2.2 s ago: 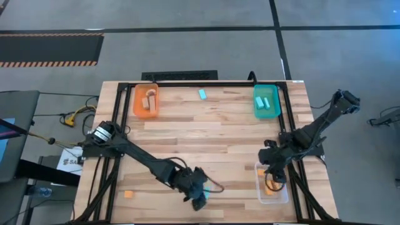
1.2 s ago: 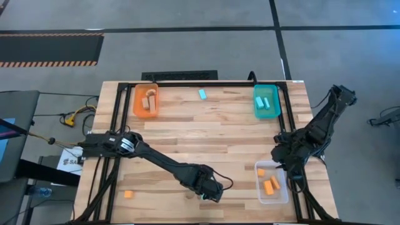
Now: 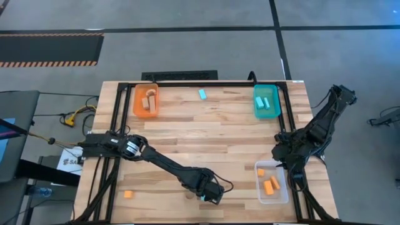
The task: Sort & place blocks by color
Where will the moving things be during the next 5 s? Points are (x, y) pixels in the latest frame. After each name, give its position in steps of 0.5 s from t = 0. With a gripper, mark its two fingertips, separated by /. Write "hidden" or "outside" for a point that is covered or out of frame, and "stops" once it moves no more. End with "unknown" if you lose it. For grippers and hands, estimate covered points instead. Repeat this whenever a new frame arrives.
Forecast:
teal triangular block: (205, 194) (205, 194) (212, 175) (219, 143) (207, 132) (205, 121) (205, 125) (206, 125) (206, 125) stops
robot's left gripper: (202, 191)/(210, 195) (203, 190)/(209, 194) (212, 182)/(217, 185) (216, 141)/(220, 144) (203, 129)/(205, 130) (204, 121)/(203, 121) stops
robot's right gripper: (277, 167)/(274, 158) (275, 166)/(273, 157) (274, 168)/(271, 159) (254, 158)/(252, 149) (237, 141)/(237, 131) (217, 127)/(219, 117) (210, 133)/(211, 114) (210, 130)/(209, 110) (204, 136)/(202, 117) (202, 136)/(200, 117) (202, 131)/(201, 117)

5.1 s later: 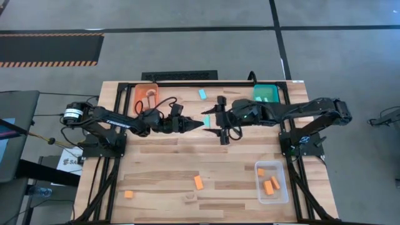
teal triangular block: (206, 121) (244, 101) (263, 94) stops
robot's left gripper: (205, 123)/(203, 123) (202, 119)/(203, 120) (202, 120)/(202, 121) (203, 121)/(203, 122) (203, 122)/(203, 123) (195, 140)/(198, 143) (153, 171)/(156, 178) (129, 193)/(128, 202) (131, 190)/(130, 200) stops
robot's right gripper: (203, 129)/(202, 115) (241, 103)/(246, 92) (260, 96)/(267, 88) (265, 99)/(271, 89) (263, 99)/(269, 87) (240, 110)/(247, 99) (231, 132)/(233, 118) (230, 137)/(231, 122) stops

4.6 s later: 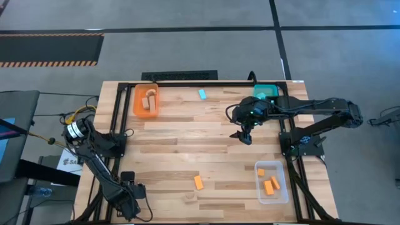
orange cube: hidden hidden hidden hidden (248, 163) (262, 166) (263, 169) stops
robot's left gripper: (129, 191)/(128, 199) (132, 190)/(132, 197) (146, 193)/(146, 197) (200, 166)/(200, 171) (242, 158)/(243, 163) (266, 165)/(266, 170) (268, 163)/(268, 170) (262, 160)/(262, 170) (215, 157)/(214, 167) (196, 187)/(195, 199) (190, 198)/(189, 210)
robot's right gripper: (230, 137)/(231, 123) (230, 137)/(230, 122) (233, 140)/(234, 126) (251, 150)/(251, 136) (262, 154)/(261, 138) (262, 154)/(261, 138) (262, 154)/(261, 138) (262, 154)/(261, 138) (260, 152)/(258, 135) (257, 156)/(254, 138) (244, 163)/(244, 146)

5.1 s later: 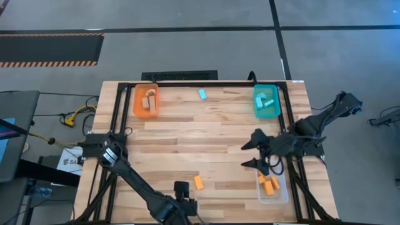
robot's left gripper: (189, 197)/(188, 208) (188, 191)/(188, 202) (195, 191)/(195, 201) (195, 194)/(196, 199) (194, 173)/(195, 174) (174, 125)/(175, 126) (151, 100)/(152, 100) (140, 89)/(141, 89) (139, 89)/(144, 90) (143, 84)/(152, 85) (177, 122)/(178, 131)
robot's right gripper: (242, 165)/(242, 149) (236, 179)/(237, 163) (234, 181)/(235, 164) (236, 182)/(236, 166) (244, 183)/(243, 165) (248, 167)/(245, 149) (235, 164)/(235, 147) (214, 160)/(219, 150) (217, 162)/(220, 151) (220, 152)/(225, 141) (220, 145)/(223, 131)

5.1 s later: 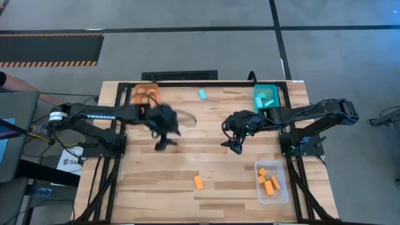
orange rectangular block: (198, 182) (198, 182) (198, 182) (198, 182) (202, 167) (207, 157) (208, 154) (209, 153) (209, 152) (213, 152) (248, 160)
robot's left gripper: (180, 134)/(178, 142) (194, 164)/(188, 172) (202, 178)/(194, 184) (201, 178)/(194, 183) (200, 172)/(198, 176) (207, 155)/(206, 158) (207, 156)/(206, 158) (208, 155)/(207, 157) (210, 152)/(209, 154) (210, 150)/(210, 152) (204, 141)/(205, 144)
robot's right gripper: (221, 145)/(223, 131) (227, 148)/(229, 134) (236, 152)/(237, 137) (238, 157)/(240, 143) (244, 153)/(250, 139) (235, 156)/(234, 136) (216, 164)/(211, 144) (213, 160)/(207, 144) (210, 158)/(205, 143) (209, 154)/(208, 151) (251, 162)/(250, 160)

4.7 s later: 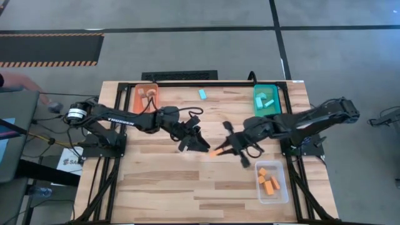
orange rectangular block: (216, 153) (270, 164) stops
teal rectangular block: (202, 94) (202, 94) (202, 94) (202, 94) (202, 94) (202, 94) (202, 95) (195, 98) (181, 103) (181, 99) (181, 99)
robot's left gripper: (210, 148)/(209, 151) (201, 137)/(203, 142) (201, 136)/(203, 141) (201, 131)/(203, 136) (201, 128)/(203, 132) (196, 99)/(203, 100) (203, 94)/(210, 94) (199, 95)/(201, 95) (179, 100)/(179, 101) (184, 93)/(186, 94) (175, 96)/(183, 99)
robot's right gripper: (216, 154)/(215, 152) (271, 167)/(271, 164) (279, 172)/(279, 169) (272, 168)/(273, 165) (269, 174)/(271, 166) (254, 159)/(254, 149) (252, 147)/(251, 137) (259, 142)/(258, 131) (260, 141)/(260, 130) (258, 140)/(257, 130) (256, 139)/(256, 129)

